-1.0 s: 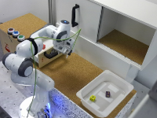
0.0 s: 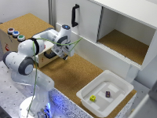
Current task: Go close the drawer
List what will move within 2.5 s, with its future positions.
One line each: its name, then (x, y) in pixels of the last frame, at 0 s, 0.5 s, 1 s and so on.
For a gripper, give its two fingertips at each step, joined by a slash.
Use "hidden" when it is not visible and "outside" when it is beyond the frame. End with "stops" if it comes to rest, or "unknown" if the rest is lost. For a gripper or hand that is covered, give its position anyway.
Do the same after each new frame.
wooden drawer with black handle: (46, 51) (46, 51) (44, 50) (42, 49) (38, 45) (37, 44)
gripper: (68, 56)/(62, 51) (65, 54)/(63, 52) (62, 52)/(62, 52) (58, 49)/(58, 49) (54, 45)/(54, 45) (52, 42)/(52, 42)

